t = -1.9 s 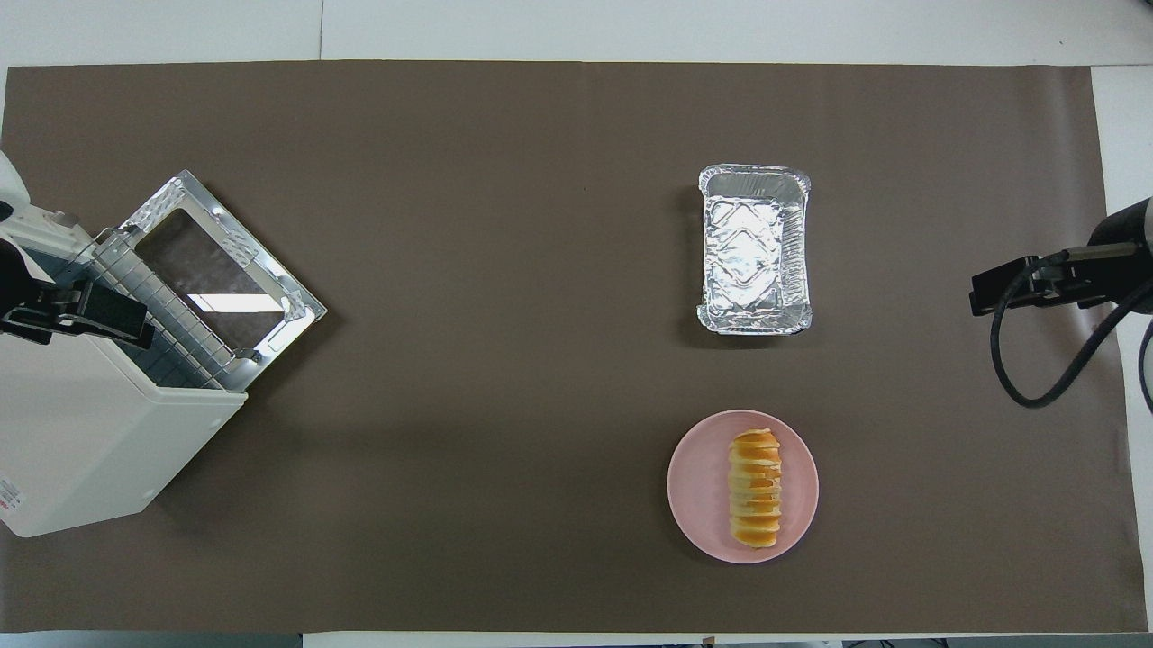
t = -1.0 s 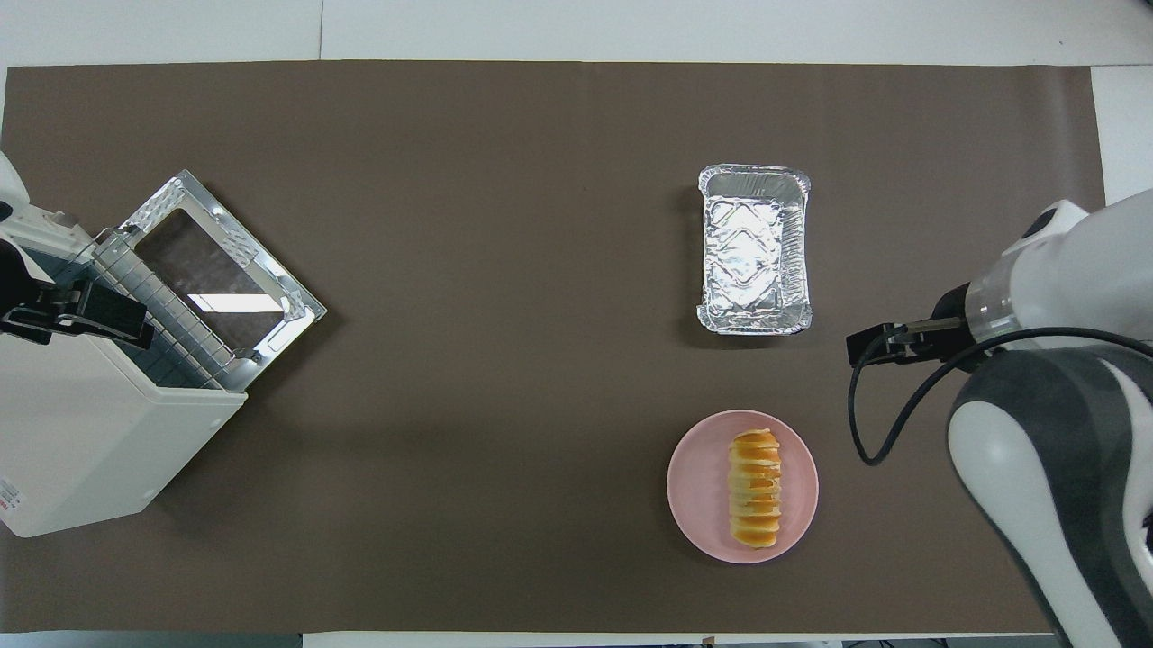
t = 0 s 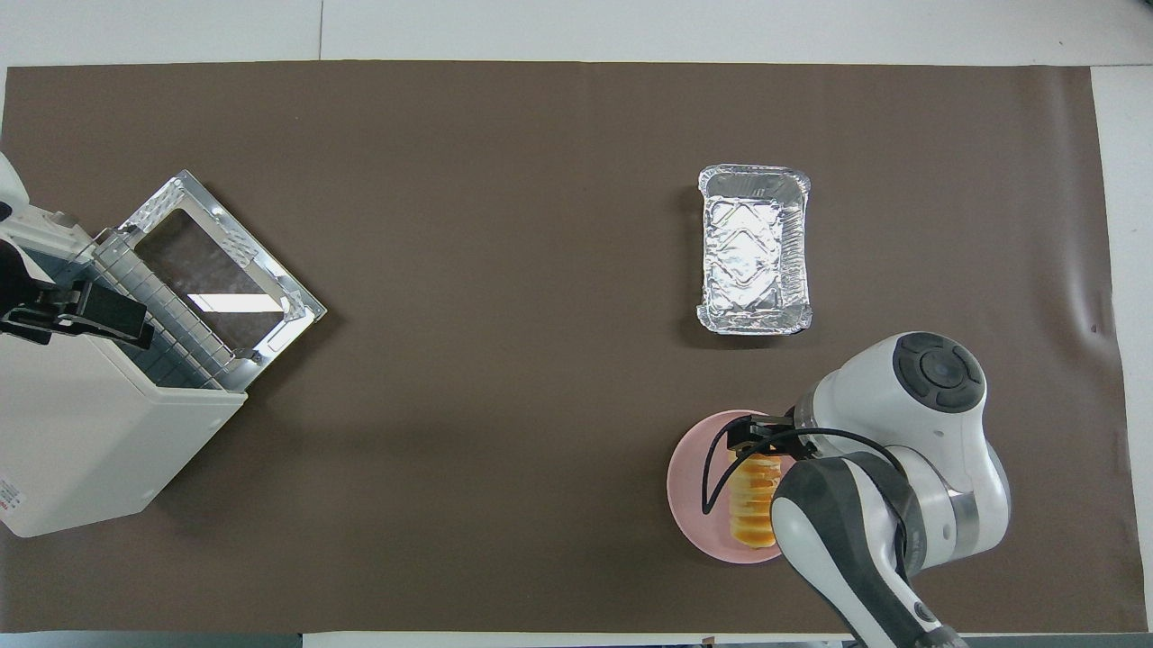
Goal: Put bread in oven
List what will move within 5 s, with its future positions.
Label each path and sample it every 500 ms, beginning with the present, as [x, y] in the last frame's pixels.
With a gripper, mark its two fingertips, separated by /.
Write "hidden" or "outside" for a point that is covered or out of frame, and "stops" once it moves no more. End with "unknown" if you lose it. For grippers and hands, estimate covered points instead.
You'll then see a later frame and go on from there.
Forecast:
golden ridged bread roll: [755, 488] [755, 488] [755, 488] [755, 487] [755, 482] [771, 415] [766, 290] [744, 249] [735, 258] stops
robot's right gripper: [808, 458]/[742, 448] [800, 470]/[743, 458] [780, 471]/[736, 462] [770, 466]/[743, 461] [759, 463]/[754, 462] [774, 402]/[770, 401] [772, 266]/[768, 265] [750, 219]/[746, 219] [738, 243]/[735, 243] [768, 228]/[733, 226] [824, 235]/[760, 233]

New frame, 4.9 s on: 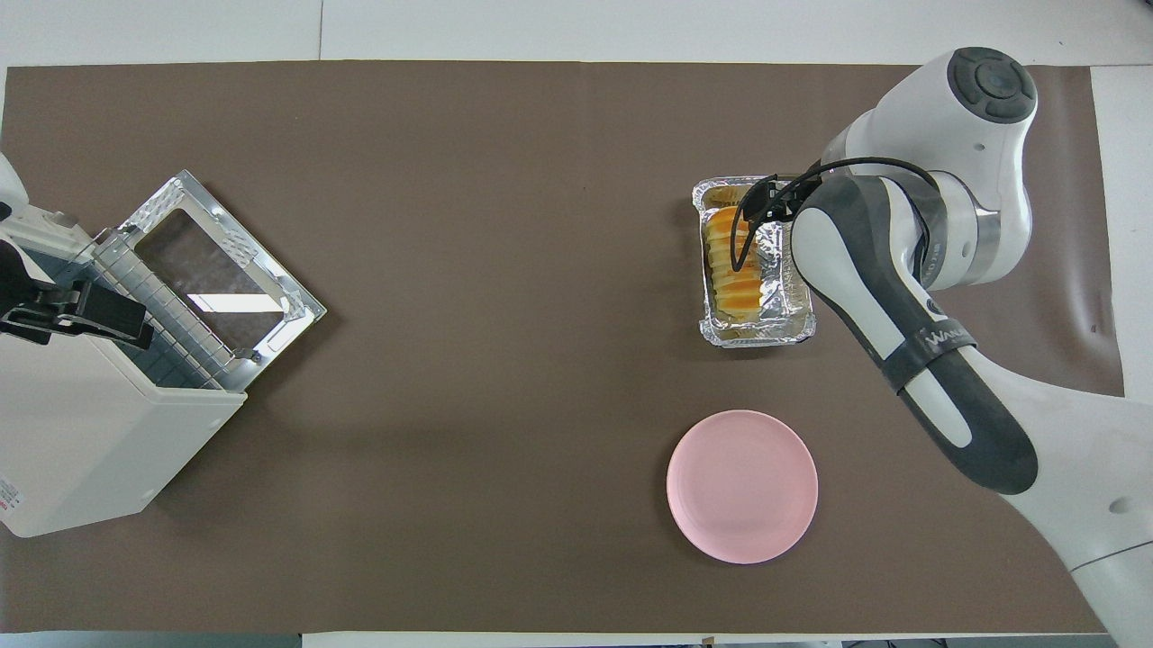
golden ridged bread roll: [733, 263] [733, 263] [733, 263] [710, 244] [614, 233] [498, 252] [476, 271] stops
aluminium foil tray: [753, 261] [753, 261] [753, 261] [727, 243] [623, 232] [503, 252] [480, 271] stops
robot's left gripper: [141, 336]/[45, 333] [141, 336]/[45, 333] [141, 336]/[45, 333] [141, 336]/[45, 333] [141, 336]/[45, 333] [141, 336]/[45, 333] [141, 335]/[45, 332] [141, 317]/[43, 317] [274, 266]/[183, 264] [470, 238]/[396, 235] [530, 278]/[462, 275]
robot's right gripper: [818, 223]/[753, 221] [828, 268]/[772, 265] [796, 275]/[789, 274] [788, 265]/[787, 265] [656, 245]/[654, 245] [548, 269]/[547, 269] [524, 288]/[522, 288] [559, 282]/[514, 281] [727, 217]/[647, 225] [909, 249]/[821, 262] [990, 284]/[900, 289]

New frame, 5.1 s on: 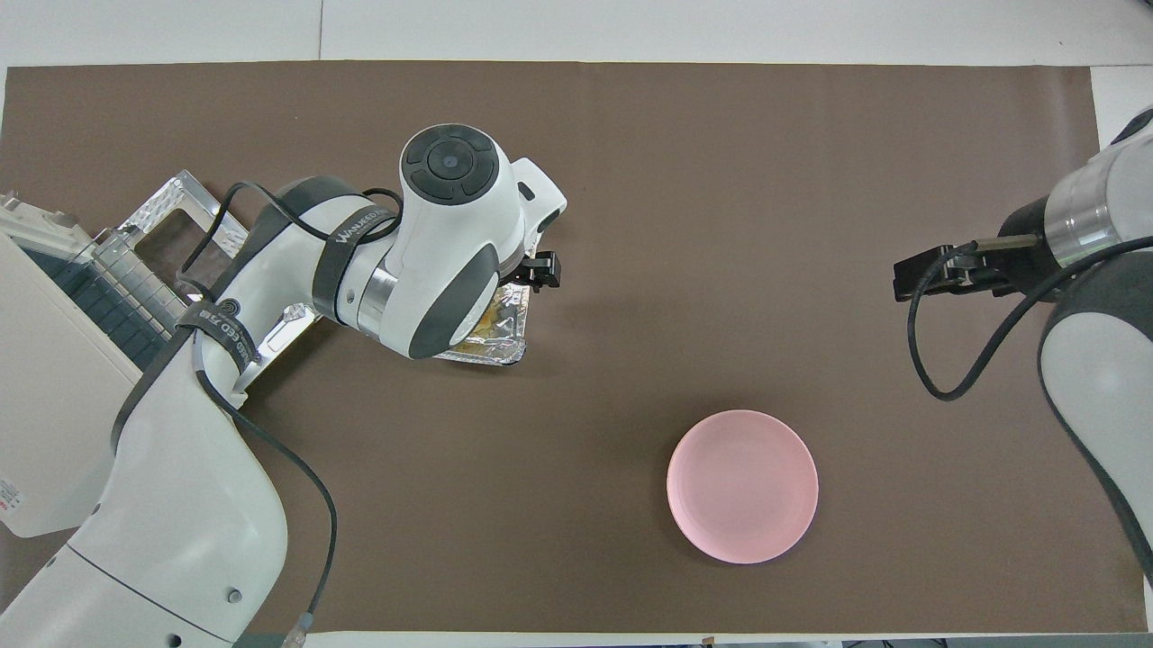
golden ridged bread roll: [474, 275] [474, 275] [474, 275] [474, 275] [462, 277] [362, 261] [238, 246] [157, 266] [136, 295] [118, 314] [112, 321]
aluminium foil tray: [479, 277] [479, 277] [479, 277] [479, 277] [469, 279] [366, 258] [239, 247] [157, 268] [139, 289] [121, 303] [111, 306]
robot's left gripper: [533, 281]/[465, 278] [548, 290]/[483, 293] [553, 295]/[490, 301] [553, 305]/[503, 312] [515, 301]/[514, 301] [452, 260]/[451, 260] [302, 220]/[300, 221] [215, 234]/[214, 235] [197, 277]/[195, 278] [175, 292]/[174, 293] [159, 305]/[158, 305]
robot's right gripper: [992, 284]/[902, 289] [1021, 285]/[928, 289] [1052, 287]/[955, 296] [1058, 292]/[961, 300] [1053, 298]/[958, 303] [1047, 298]/[954, 304] [1050, 296]/[955, 302] [1065, 284]/[968, 293] [1063, 284]/[966, 294] [1063, 283]/[966, 293] [1040, 280]/[947, 288]

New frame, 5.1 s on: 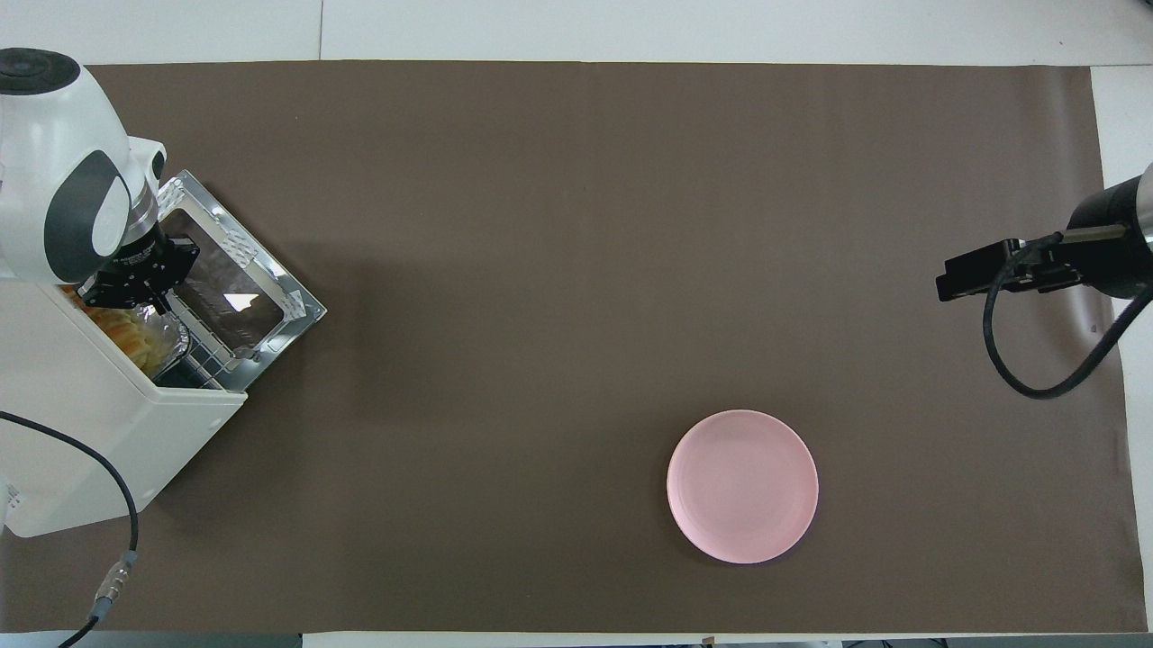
robot's left gripper: [159, 306]/[157, 306] [160, 305]/[158, 306] [165, 300]/[143, 311] [191, 273]/[120, 308] [182, 230]/[106, 265] [103, 194]/[1, 228] [36, 254]/outside [69, 278]/outside [79, 316]/outside [98, 341]/outside [104, 327]/[0, 339]
robot's right gripper: [1037, 280]/[945, 288] [1035, 280]/[944, 287] [1036, 279]/[944, 286] [1046, 269]/[950, 280] [1060, 260]/[959, 273] [1060, 261]/[960, 274] [1093, 305]/[991, 314] [1103, 309]/[1002, 316] stops

